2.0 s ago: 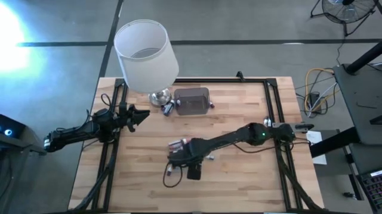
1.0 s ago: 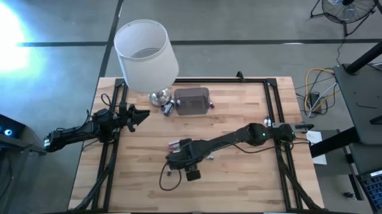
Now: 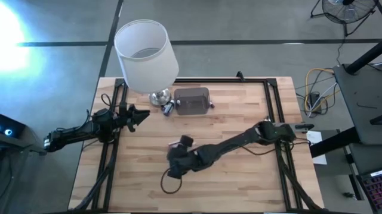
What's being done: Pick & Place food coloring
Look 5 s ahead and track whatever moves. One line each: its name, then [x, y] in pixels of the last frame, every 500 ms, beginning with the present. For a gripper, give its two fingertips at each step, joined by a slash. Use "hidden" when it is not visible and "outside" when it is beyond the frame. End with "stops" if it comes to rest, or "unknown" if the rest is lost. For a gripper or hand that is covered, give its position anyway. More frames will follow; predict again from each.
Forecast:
small green food coloring bottle: hidden hidden hidden hidden hidden hidden hidden hidden [215, 111] [207, 115] [205, 117]
small dark food coloring bottle: hidden hidden hidden hidden hidden hidden hidden hidden [228, 115] [220, 107] [216, 103]
robot's right gripper: [171, 155]/[173, 149] [228, 133]/[234, 132] [255, 128]/[259, 130] [264, 123]/[268, 127] [271, 122]/[275, 127] [269, 124]/[273, 129] [273, 123]/[276, 128] [272, 122]/[275, 126] [252, 112]/[256, 117] [237, 105]/[243, 106] [221, 100]/[225, 100]

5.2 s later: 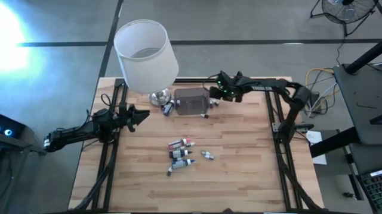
robot's right gripper: [216, 99]/[220, 99] [206, 95]/[210, 95] [214, 100]/[218, 98] [213, 103]/[216, 100] [213, 107]/[215, 104] [216, 103]/[219, 101] [218, 105]/[220, 103] [218, 103]/[220, 101] [211, 99]/[216, 96] [212, 96]/[219, 93] [214, 102]/[220, 99]

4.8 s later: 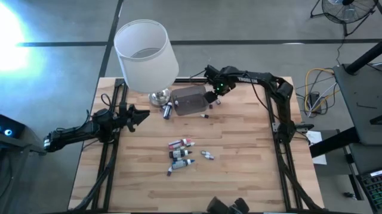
robot's right gripper: [213, 100]/[219, 96] [213, 101]/[219, 98] [215, 101]/[218, 100] [217, 97]/[219, 97] [218, 91]/[219, 90] [220, 98]/[222, 97] [220, 99]/[222, 98] [220, 98]/[223, 97] [221, 97]/[222, 96] [218, 83]/[219, 83] [201, 84]/[202, 84]

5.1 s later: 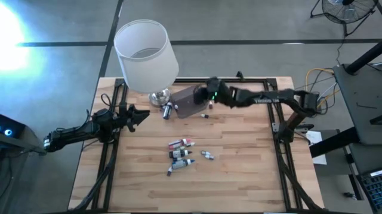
robot's right gripper: [198, 89]/[199, 88] [179, 98]/[180, 97] [170, 102]/[171, 102] [178, 98]/[180, 98] [179, 101]/[181, 100] [183, 101]/[185, 100] [184, 98]/[190, 97] [183, 102]/[188, 101] [186, 103]/[190, 102] [187, 102]/[190, 100] [182, 100]/[185, 100]

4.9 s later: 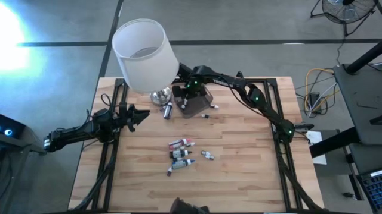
table lamp with white shade: [147, 59] [149, 59] [149, 59] [149, 59] [149, 59] [149, 59] [149, 59] [144, 58] [148, 57] [155, 58] [155, 58]
gray plastic container: [193, 101] [194, 100] [196, 99] [196, 99] [197, 101] [198, 105] [199, 107] [199, 108] [198, 108] [201, 108] [204, 109]
small green food coloring bottle: [205, 117] [205, 117] [205, 117] [205, 117] [205, 117] [207, 122] [212, 137] [214, 149] [215, 154] stops
robot's right gripper: [182, 99]/[186, 99] [181, 102]/[184, 102] [188, 101]/[191, 100] [199, 102]/[202, 101] [206, 105]/[208, 103] [202, 115]/[205, 113] [202, 113]/[205, 111] [197, 99]/[199, 97] [202, 96]/[203, 96] [207, 107]/[208, 106] [216, 109]/[217, 109]

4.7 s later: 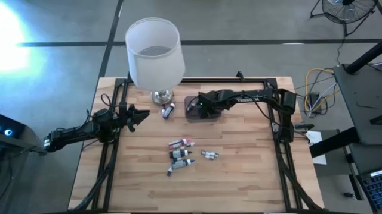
robot's right gripper: [212, 110]/[213, 110] [203, 106]/[204, 106] [200, 109]/[199, 104] [197, 106]/[195, 101] [198, 112]/[196, 107] [199, 109]/[197, 104] [197, 109]/[196, 104] [194, 106]/[193, 101] [195, 101]/[195, 96] [199, 104]/[199, 99] [198, 112]/[199, 108]

